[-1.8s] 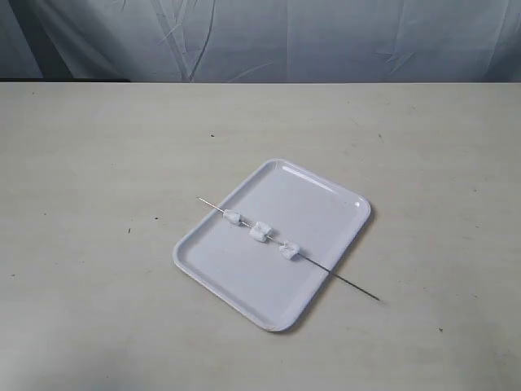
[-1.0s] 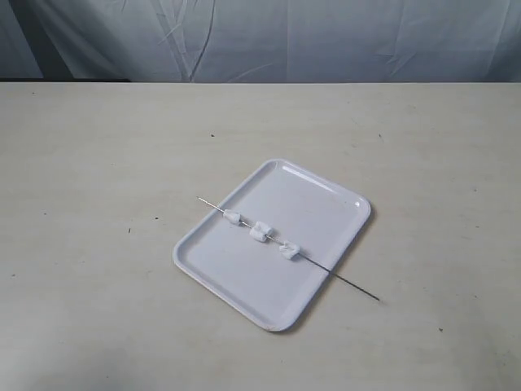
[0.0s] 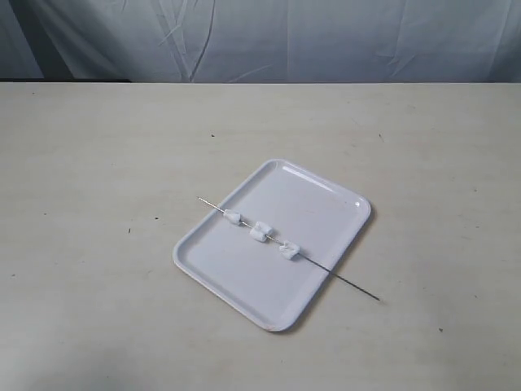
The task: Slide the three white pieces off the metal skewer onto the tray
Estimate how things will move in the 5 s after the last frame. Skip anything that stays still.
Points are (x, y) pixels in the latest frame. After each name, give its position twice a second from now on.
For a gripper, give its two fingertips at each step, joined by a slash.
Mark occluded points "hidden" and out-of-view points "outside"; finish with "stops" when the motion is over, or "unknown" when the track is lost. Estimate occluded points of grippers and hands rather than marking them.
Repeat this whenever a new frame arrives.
thin metal skewer: (289, 248) (289, 248) (289, 248) (289, 248) (289, 248) (289, 248) (289, 248) (289, 248) (291, 236) (277, 174) (273, 166)
soft white piece: (232, 217) (232, 217) (232, 217) (232, 217) (232, 217) (232, 217) (232, 217) (232, 217) (237, 204) (228, 128) (225, 118)
soft white piece: (260, 231) (260, 231) (260, 231) (260, 231) (260, 231) (260, 231) (260, 231) (260, 231) (265, 220) (253, 151) (251, 142)
soft white piece: (289, 250) (289, 250) (289, 250) (289, 250) (289, 250) (289, 250) (289, 250) (289, 250) (292, 238) (279, 177) (276, 169)
robot's right gripper: outside (518, 53)/(518, 53) (432, 165)/(459, 157) (355, 242)/(376, 228) (339, 245)/(358, 229) (313, 273)/(331, 252) (319, 290)/(336, 265) (337, 299)/(353, 273) (347, 284)/(347, 283) (328, 238)/(329, 237) (327, 233)/(328, 232)

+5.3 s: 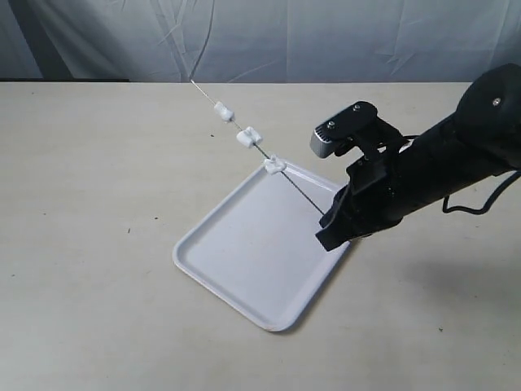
thin metal skewer: (271, 161) (226, 106) (229, 133) (229, 144) (244, 154) (252, 160) (251, 160) (248, 154) (247, 153) (249, 151) (256, 152)
soft white piece: (224, 112) (180, 43) (182, 73) (179, 85) (195, 97) (204, 105) (203, 106) (204, 100) (204, 100) (209, 95) (215, 94)
soft white piece: (249, 137) (208, 81) (208, 108) (208, 119) (222, 128) (230, 133) (228, 134) (227, 127) (225, 124) (226, 118) (232, 116)
soft white piece: (274, 165) (235, 119) (236, 143) (237, 153) (248, 160) (255, 165) (253, 165) (251, 157) (248, 155) (249, 150) (254, 151)
robot's left gripper: outside (88, 153)/(106, 127) (133, 115)/(149, 96) (194, 157)/(204, 153) (204, 148)/(217, 135) (188, 112)/(204, 98) (185, 92)/(201, 76) (196, 112)/(213, 98) (199, 91)/(216, 76) (208, 89)/(215, 83) (215, 82)/(221, 77)
robot's right gripper: (323, 228)/(324, 227) (281, 197)/(282, 196) (284, 220)/(285, 219) (287, 229)/(288, 228) (291, 231)/(291, 230) (306, 231)/(307, 231) (298, 239)/(299, 238) (294, 227)/(295, 226) (293, 227)/(294, 227) (288, 222)/(289, 222) (299, 235)/(300, 234)

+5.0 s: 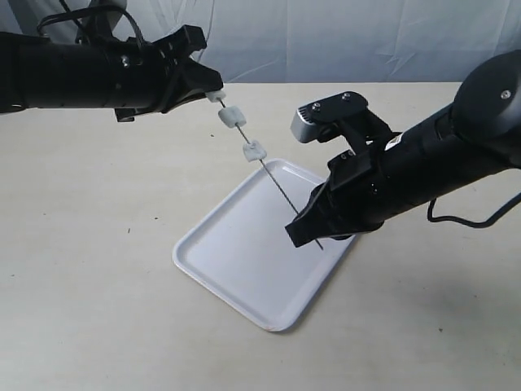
thin metal skewer: (256, 152) (267, 153) (269, 150) (247, 149) (249, 158) (269, 167) (277, 165) (285, 160) (291, 154) (294, 149) (298, 158)
soft white piece: (215, 94) (221, 95) (221, 95) (207, 92) (212, 99) (231, 108) (239, 108) (242, 107) (244, 104) (249, 97) (247, 97)
soft white piece: (232, 116) (240, 119) (241, 119) (225, 119) (228, 126) (248, 134) (256, 135) (262, 133) (268, 129) (270, 123) (274, 132)
soft white piece: (254, 151) (266, 151) (268, 150) (248, 152) (250, 160) (270, 167) (280, 169) (289, 166) (297, 160) (299, 154) (302, 163)
robot's left gripper: (215, 82)/(221, 77) (215, 83)/(221, 78) (215, 83)/(221, 78) (198, 76)/(203, 72) (221, 97)/(224, 93) (237, 100)/(240, 96) (246, 100)/(248, 96) (246, 102)/(251, 94) (242, 108)/(255, 88) (247, 99)/(248, 97) (248, 99)/(249, 97)
robot's right gripper: (299, 235)/(300, 234) (322, 232)/(323, 231) (338, 245)/(339, 244) (328, 266)/(348, 250) (303, 237)/(322, 218) (298, 246)/(320, 223) (303, 226)/(309, 220) (306, 222)/(307, 221) (325, 207)/(326, 206) (326, 203)/(327, 202) (326, 203)/(327, 202)

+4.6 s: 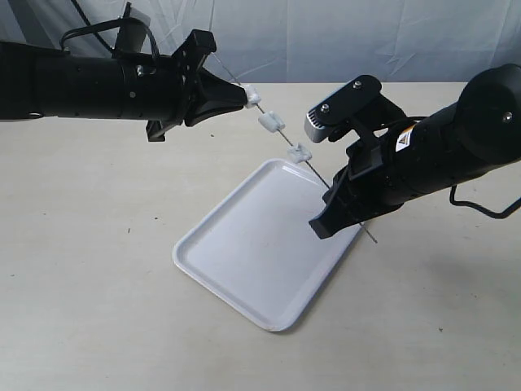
thin metal skewer: (295, 147) (299, 161) (319, 184) (370, 206) (383, 177) (344, 163) (319, 156) (307, 155) (320, 183) (345, 197) (347, 165)
soft white piece: (250, 96) (247, 98) (238, 97) (232, 107) (275, 237) (288, 265) stops
soft white piece: (271, 121) (275, 134) (292, 157) (335, 177) (351, 147) (321, 132) (301, 126) (290, 125) (269, 107) (267, 130) (301, 214)
soft white piece: (300, 153) (303, 166) (320, 186) (367, 203) (380, 175) (344, 164) (320, 159) (308, 158) (320, 185) (344, 198) (348, 170)
robot's left gripper: (247, 99)/(248, 97) (247, 99)/(247, 97) (229, 99)/(229, 98) (231, 104)/(232, 103) (264, 210)/(283, 198) (277, 150)/(293, 134) (279, 126)/(296, 109) (280, 124)/(293, 111) (277, 112)/(278, 111) (279, 105)/(280, 104) (283, 175)/(307, 160)
robot's right gripper: (326, 203)/(327, 202) (325, 204)/(326, 203) (346, 243)/(347, 242) (402, 254)/(403, 253) (416, 224)/(417, 223) (352, 210)/(353, 210) (334, 219)/(335, 218) (319, 216)/(320, 216) (327, 236)/(328, 236) (391, 252)/(392, 252) (368, 225)/(369, 224)

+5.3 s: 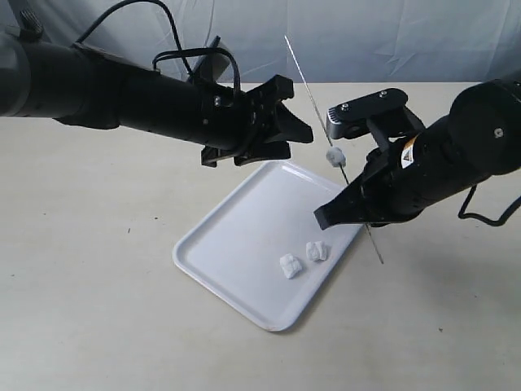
thin metal skewer: (334, 149) (313, 129) (309, 130) (309, 125) (309, 130) (305, 120) (305, 124) (332, 151) (410, 189) (400, 180) (352, 173)
soft white piece: (335, 157) (316, 142) (313, 141) (313, 138) (312, 142) (310, 137) (307, 136) (300, 132) (276, 138) (269, 228) (269, 266)
robot's left gripper: (296, 152)/(319, 134) (306, 147)/(328, 127) (310, 142)/(320, 133) (308, 136)/(309, 136) (308, 128)/(308, 127) (304, 141)/(322, 126) (310, 133)/(314, 130) (296, 121)/(299, 118) (264, 114)/(267, 112) (257, 223)/(286, 214) (261, 130)/(262, 130)
robot's right gripper: (348, 216)/(349, 216) (320, 196)/(321, 195) (318, 199)/(319, 198) (317, 196)/(319, 195) (319, 202)/(320, 202) (313, 183)/(314, 183) (315, 186)/(316, 185) (338, 221)/(339, 220) (454, 263)/(455, 262) (456, 236)/(457, 236) (380, 233)/(381, 233)

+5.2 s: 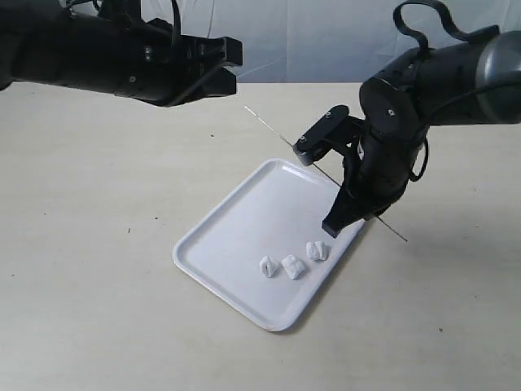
thin metal skewer: (326, 173) (317, 183) (311, 193) (306, 202) stops
robot's left gripper: (240, 86)/(240, 86) (229, 53)/(230, 53) (224, 52)/(224, 52) (137, 66)/(137, 66) (43, 83)/(43, 83) outside outside outside outside outside outside
robot's right gripper: (359, 218)/(360, 217) (343, 229)/(344, 228) (335, 247)/(349, 229) (280, 165)/(291, 159) (320, 130)/(333, 123) (401, 101)/(418, 96) outside (419, 181)/(419, 181) (457, 145)/(457, 145) outside outside

